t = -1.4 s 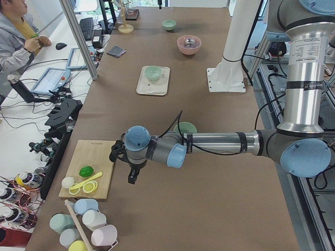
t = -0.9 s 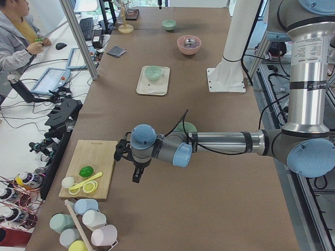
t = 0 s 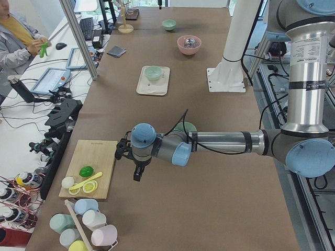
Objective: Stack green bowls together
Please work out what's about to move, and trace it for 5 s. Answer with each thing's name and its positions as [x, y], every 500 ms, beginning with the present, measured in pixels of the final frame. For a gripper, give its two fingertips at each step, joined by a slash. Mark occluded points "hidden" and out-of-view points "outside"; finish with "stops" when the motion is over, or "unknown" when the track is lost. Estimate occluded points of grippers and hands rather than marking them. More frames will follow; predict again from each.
green bowl: [169, 25] [169, 25] [169, 25] [169, 25] [169, 25] [168, 25] [164, 27] [157, 32] [149, 37] [147, 45] [148, 52]
left gripper: [136, 181]/[138, 179] [137, 174]/[139, 172] [139, 167]/[140, 165] [140, 161]/[141, 159] [139, 157]/[141, 156] [140, 155]/[142, 153] [145, 153]/[147, 152] [158, 150]/[160, 148] [172, 146]/[173, 144] [180, 146]/[180, 143] [179, 141]/[180, 138]
right gripper: [160, 9]/[161, 9] [161, 12]/[162, 11] [161, 14]/[163, 14] [163, 17]/[164, 16] [165, 22]/[165, 20] [166, 24]/[166, 22] [163, 25]/[164, 24] [157, 30]/[157, 29] [150, 35]/[151, 34] [149, 43]/[150, 41] [150, 50]/[150, 48]

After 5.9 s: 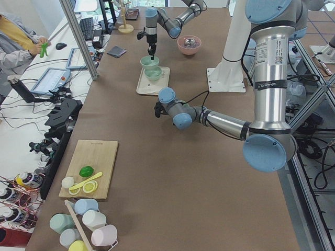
green bowl: [150, 63] [152, 68] [153, 71] stops
left gripper: [170, 123]/[171, 121] [165, 115]/[166, 113] [159, 103]/[160, 101] [153, 88]/[154, 86] [147, 72]/[148, 70] [147, 69]/[148, 67] [150, 72]/[150, 70] [143, 99]/[145, 97] [137, 125]/[140, 124] [131, 151]/[136, 150] [131, 166]/[136, 166]
right gripper: [152, 60]/[152, 59] [154, 64]/[154, 62] [154, 58]/[154, 56] [153, 44]/[153, 43] [152, 31]/[152, 29] [152, 25]/[153, 24] [154, 24]/[154, 22] [154, 20]/[155, 19] [154, 16]/[155, 16] [154, 13]/[155, 12] [157, 10]/[158, 10]

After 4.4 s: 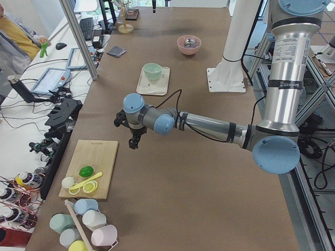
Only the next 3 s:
left gripper: [131, 149]/[136, 148] [131, 164]/[136, 164] [131, 179]/[136, 179] [133, 181]/[137, 181] [135, 178]/[139, 178] [134, 177]/[138, 177] [132, 178]/[136, 178]
right gripper: [154, 13]/[155, 13] [156, 10]/[157, 10] [158, 8]/[160, 8] stops

